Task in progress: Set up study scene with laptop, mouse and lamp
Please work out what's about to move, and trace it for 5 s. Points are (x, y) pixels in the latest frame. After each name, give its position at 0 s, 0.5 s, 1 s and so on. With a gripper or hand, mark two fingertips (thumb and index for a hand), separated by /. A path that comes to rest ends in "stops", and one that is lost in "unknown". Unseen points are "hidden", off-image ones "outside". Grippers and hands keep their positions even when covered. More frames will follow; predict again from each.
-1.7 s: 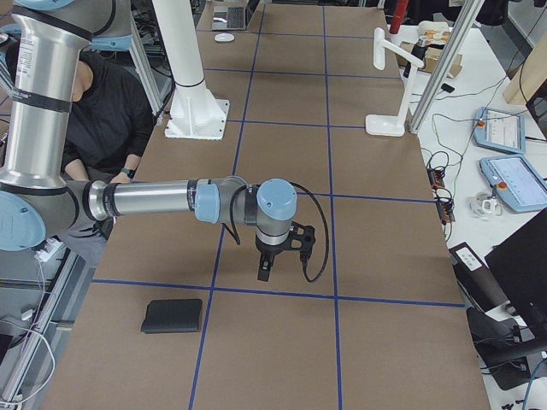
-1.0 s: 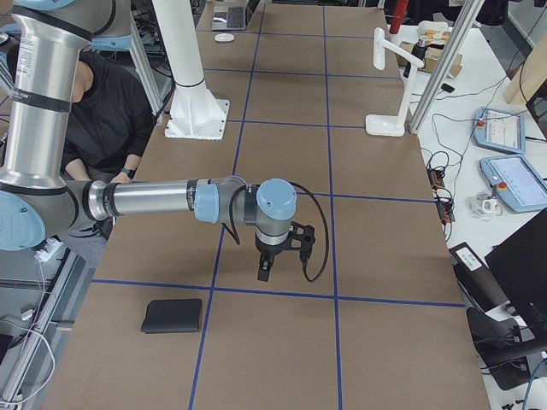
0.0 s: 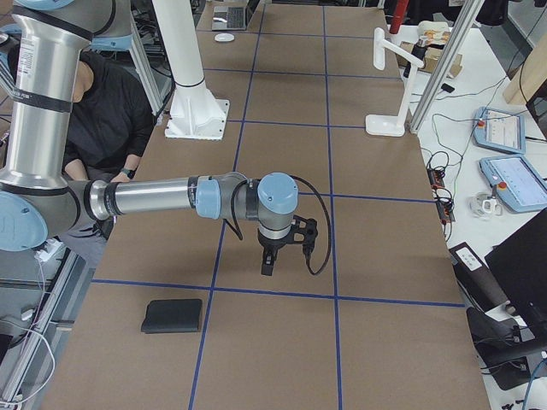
robot's right gripper: (274, 241)/(269, 270) (278, 239)/(273, 268) (278, 240)/(272, 269) (279, 234)/(273, 263) (279, 232)/(274, 261) (280, 230)/(275, 259) stops

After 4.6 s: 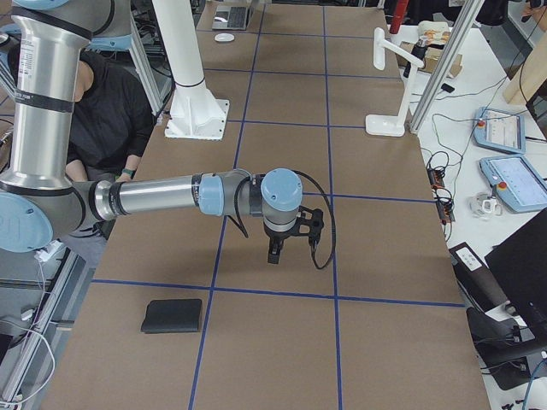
open grey laptop: (236, 13) (246, 11) (257, 9) (267, 8) (279, 11) (288, 21) (292, 38) (291, 54) (286, 71) (285, 77) (285, 81)
robot's left gripper: outside outside outside outside outside outside outside (316, 10)/(317, 11) (306, 28)/(307, 29) (300, 36)/(301, 36) (303, 41)/(304, 41)
robot's right gripper: (281, 227)/(275, 256) (281, 228)/(275, 257) (280, 228)/(275, 257) (280, 228)/(275, 257) (279, 229)/(273, 258) (279, 231)/(273, 260) (279, 237)/(272, 266) stops

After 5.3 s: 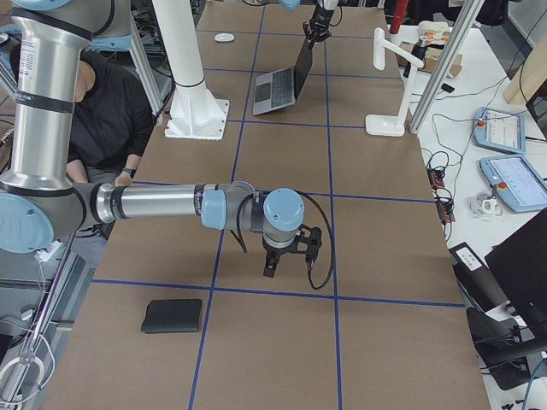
open grey laptop: (285, 84) (292, 87) (296, 89) (300, 90) (304, 91) stops
green-handled reacher tool: (55, 286) (79, 256) (93, 238) (99, 229) (105, 220) (105, 218) stops
hand on the right: (114, 185)/(115, 193) (112, 185)/(113, 193) (110, 184)/(112, 193) (109, 183)/(111, 193) (108, 183)/(110, 192) (104, 181)/(109, 191) (101, 179)/(107, 191) stops
robot's left gripper: (308, 46)/(309, 46) (315, 52)/(316, 53) (324, 58)/(325, 58) (330, 62)/(331, 62) (332, 63)/(332, 63) (332, 63)/(333, 63) (331, 63)/(335, 64) (325, 59)/(343, 62) (327, 55)/(345, 57) (325, 40)/(343, 42) (323, 20)/(340, 23)

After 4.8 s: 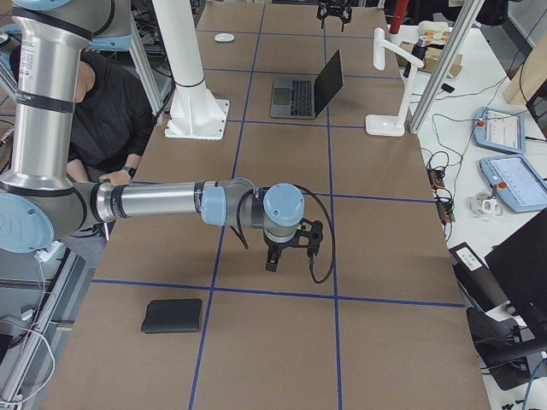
robot's left gripper: (322, 27)/(341, 30) (320, 13)/(337, 17) (315, 10)/(330, 15) (306, 16)/(318, 23) (304, 17)/(312, 25) stops
robot's right gripper: (279, 234)/(273, 263) (276, 233)/(269, 262) (248, 260)/(244, 290) (225, 277)/(227, 307) (214, 280)/(223, 308) (207, 283)/(218, 309) (199, 288)/(211, 313) (193, 289)/(204, 314) (192, 289)/(203, 314) (194, 290)/(205, 316) (192, 293)/(203, 319)

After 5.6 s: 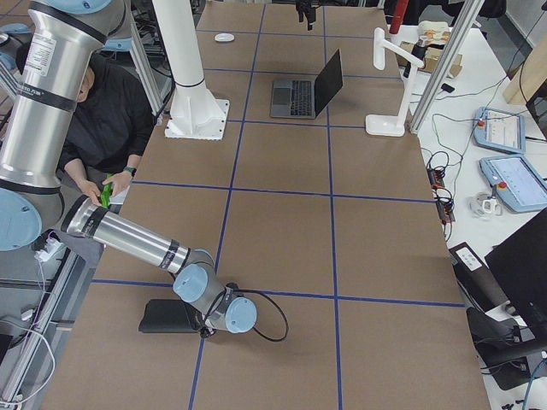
black mouse pad: (170, 316) (165, 315) (161, 314) (175, 298) (195, 277) (214, 253) (229, 219) (243, 185) (257, 156) (269, 158) (279, 158)
green-handled reacher tool: (104, 219) (104, 219) (103, 221) (102, 221) (102, 222) (102, 222) (101, 222) (101, 223) (101, 223) (100, 222) (89, 223)
hand on the left: (100, 195)/(99, 205) (70, 151)/(67, 147) (66, 139)/(62, 133) outside outside outside outside outside (87, 208)/(90, 215) (97, 208)/(95, 215) (103, 206)/(98, 214)
robot's right gripper: (184, 297)/(195, 322) (180, 299)/(190, 322) (179, 308)/(181, 312) (183, 305)/(183, 305) (200, 273)/(200, 273) (229, 235)/(229, 236) (252, 193)/(252, 193) (257, 147)/(257, 147) (262, 138)/(262, 138) (276, 143)/(276, 143) (286, 138)/(286, 139)

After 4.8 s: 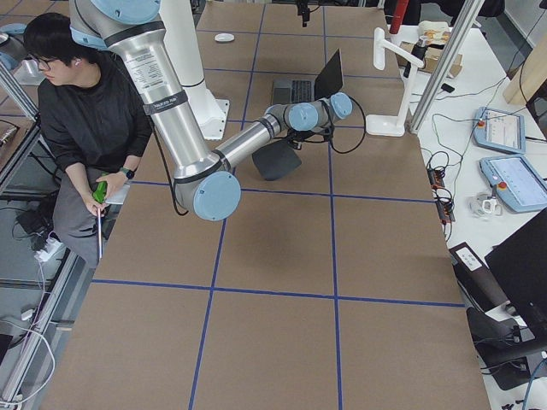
black mouse pad: (276, 160) (282, 155) (287, 150) (288, 145) stops
green-handled reacher tool: (100, 222) (75, 225) (58, 219) (57, 194) (55, 187) (52, 189) (50, 191) (56, 185) (65, 188) (74, 192) (81, 195)
hand on the left: (103, 208)/(98, 215) (103, 205)/(98, 212) (102, 203)/(98, 211) (101, 204)/(97, 212) (99, 203)/(95, 211) (97, 201)/(92, 209) (95, 199)/(89, 207) stops
hand on the right: (97, 180)/(104, 199) (102, 186)/(108, 203) (106, 190)/(110, 205) (107, 190)/(109, 206) (106, 189)/(109, 205) (106, 189)/(109, 204) (105, 189)/(109, 203) (105, 189)/(109, 203) (103, 185)/(105, 197) (101, 180)/(101, 191) (99, 177)/(97, 185)
robot's right gripper: (282, 142)/(282, 142) (289, 135)/(289, 136) (293, 132)/(293, 132) (294, 127)/(294, 127) (295, 124)/(295, 124) (297, 127)/(297, 127) (298, 129)/(298, 129) (298, 131)/(298, 131) (298, 132)/(299, 132) (298, 129)/(299, 134) (301, 122)/(304, 138)

